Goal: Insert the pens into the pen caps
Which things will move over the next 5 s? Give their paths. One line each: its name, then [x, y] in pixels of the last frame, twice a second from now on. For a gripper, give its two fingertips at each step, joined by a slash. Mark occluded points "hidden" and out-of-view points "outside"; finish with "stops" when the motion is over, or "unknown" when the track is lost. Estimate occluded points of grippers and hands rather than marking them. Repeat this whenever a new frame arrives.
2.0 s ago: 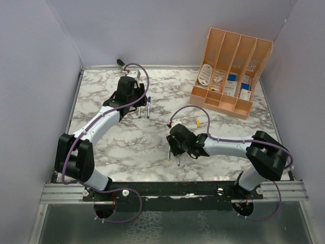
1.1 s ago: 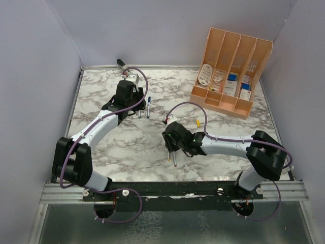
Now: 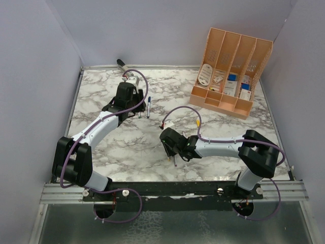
white pen with yellow end: [170, 148] [170, 148] [169, 143] [176, 122] [181, 105] [179, 103] [174, 105] [171, 108] [171, 108] [166, 106] [164, 109]
white pen with purple end: [174, 154] [177, 154] [179, 153] stops
robot's left gripper: [139, 105]/[145, 104] [139, 105]/[145, 104] [139, 105]/[145, 104] [143, 107]/[150, 107] [163, 106]/[167, 111] [172, 111]/[171, 116] [174, 110]/[173, 117] [177, 115]/[176, 118] [176, 114]/[176, 115] [172, 109]/[173, 109] [167, 114]/[168, 114]
robot's right gripper: [166, 150]/[170, 148] [167, 151]/[171, 149] [164, 147]/[166, 147] [175, 117]/[176, 117] [181, 102]/[182, 101] [179, 101]/[180, 101] [174, 106]/[174, 105] [170, 108]/[171, 107] [169, 110]/[173, 105] [192, 93]/[205, 90] [205, 105]/[211, 106]

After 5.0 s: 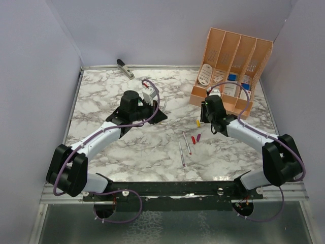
white pen with yellow end: [164, 109] [165, 109] [166, 111] [166, 112] [166, 110] [170, 110] [176, 114] [179, 111] stops
yellow pen cap: [198, 123] hidden hidden hidden hidden [186, 93] [190, 90] [188, 93] [186, 95] [187, 95] [187, 92]
robot's left gripper: [167, 116]/[167, 117] [168, 116]/[168, 117] [169, 118]/[169, 118] [169, 118]/[169, 119] [168, 118]/[169, 119] [173, 119]/[174, 120] [179, 123]/[179, 124] [183, 121]/[183, 121] stops
robot's right gripper: [202, 115]/[207, 115] [196, 123]/[203, 122] [195, 123]/[201, 123] [197, 123]/[199, 123] [194, 117]/[195, 116] [186, 94]/[187, 93] [191, 91]/[192, 90] [187, 94]/[187, 93] [187, 96]/[187, 95] [188, 94]/[188, 94] [188, 92]/[188, 91]

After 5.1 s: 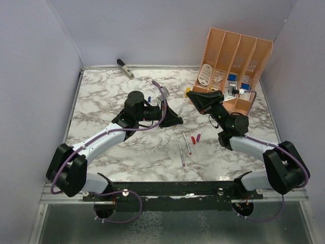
white pen with yellow end: [181, 111] [181, 110] [181, 110] [181, 110] [181, 110] [181, 110] [181, 109] [179, 108] [176, 108] [167, 100] [159, 99]
yellow pen cap: [187, 92] [186, 94] [187, 94] [190, 91] [188, 93] [186, 93] [184, 95] [182, 98] [179, 98] [168, 89] [160, 90]
robot's left gripper: [183, 121]/[183, 121] [183, 120]/[183, 121] [183, 120]/[183, 121] [183, 120]/[183, 120] [183, 120]/[183, 120] [183, 120]/[183, 120] [183, 118]/[183, 119] [182, 117]/[182, 118] [180, 115]/[180, 116] [168, 107]/[168, 107] [159, 108]/[160, 108]
robot's right gripper: [188, 92]/[188, 91] [187, 94]/[187, 93] [187, 94]/[187, 93] [190, 91]/[191, 91] [188, 93]/[188, 92] [187, 93]/[187, 92] [184, 97]/[184, 96] [180, 100]/[181, 99] [179, 100]/[179, 99] [181, 106]/[191, 94] [188, 98]/[202, 92]

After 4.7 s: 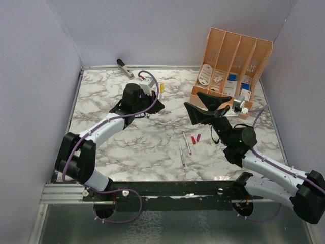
white pen with yellow end: [161, 97] [158, 102] [159, 105] stops
yellow pen cap: [161, 87] [159, 93] [161, 97] [162, 99] hidden [163, 99] stops
white pen with purple end: [181, 154] [181, 154] [181, 154] [181, 154] [181, 154] [181, 154] [181, 154] [181, 154] [182, 154] [182, 148] [184, 123]
robot's left gripper: [163, 106]/[164, 106] [159, 110]/[159, 110] [158, 109]/[160, 109] [158, 110]/[160, 110] [157, 103]/[160, 103] [167, 130]/[171, 131] [166, 129]/[170, 131] [163, 132]/[167, 133] [161, 131]/[165, 132] [160, 130]/[165, 131] [163, 128]/[167, 129]
robot's right gripper: [186, 102]/[198, 91] [188, 98]/[202, 93] [187, 101]/[201, 96] [187, 102]/[201, 98] [193, 105]/[205, 105] [199, 119]/[208, 119] [185, 141]/[190, 140] [181, 150]/[187, 148] [177, 149]/[182, 147] [179, 148]/[180, 147] [179, 120]/[181, 120]

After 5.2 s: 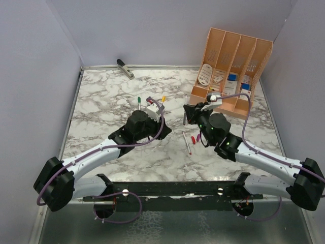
white pen with purple end: [185, 111] [184, 108] [180, 110] [178, 111] [178, 111] [177, 112] [173, 113] [172, 114] stops
robot's left gripper: [168, 128]/[172, 130] [179, 122]/[182, 127] [180, 119]/[183, 124] [181, 118]/[181, 119] [180, 118]/[181, 118] [179, 120]/[179, 120] [175, 122]/[175, 122] [173, 124]/[173, 124] stops
robot's right gripper: [185, 105]/[186, 105] [184, 103]/[185, 103] [179, 106]/[180, 105] [178, 107]/[179, 106] [177, 106]/[178, 106] [181, 106]/[188, 102] [193, 109]/[197, 109] [200, 133]/[203, 133] [197, 134]/[205, 136] [197, 135]/[203, 136] [197, 136]/[199, 136]

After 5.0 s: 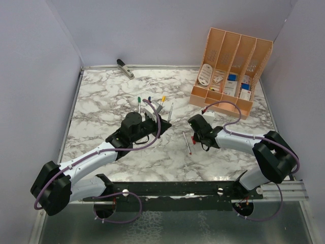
white pen with purple end: [170, 115] [169, 113] [169, 113] [169, 113] [169, 113] [169, 113] [168, 113] [171, 116] [176, 124] [179, 123] [181, 120]
purple pen cap: hidden hidden hidden hidden hidden hidden hidden hidden [194, 92] [191, 97] [188, 102]
robot's left gripper: [171, 124]/[171, 124] [170, 122]/[170, 122] [170, 122]/[170, 122] [170, 122]/[170, 122] [170, 122]/[170, 123] [170, 122]/[170, 122] [169, 121]/[169, 122] [172, 127]/[173, 127] [178, 133]/[178, 133] [181, 129]/[181, 130] [183, 129]/[183, 130]
robot's right gripper: [197, 136]/[198, 136] [195, 133]/[196, 133] [195, 115]/[196, 116] [198, 124]/[199, 125] [195, 124]/[198, 124] [195, 123]/[196, 123] [194, 121]/[196, 121] [197, 87]/[198, 87] [194, 92]/[194, 91] [191, 97]/[191, 96] [189, 102]/[189, 101]

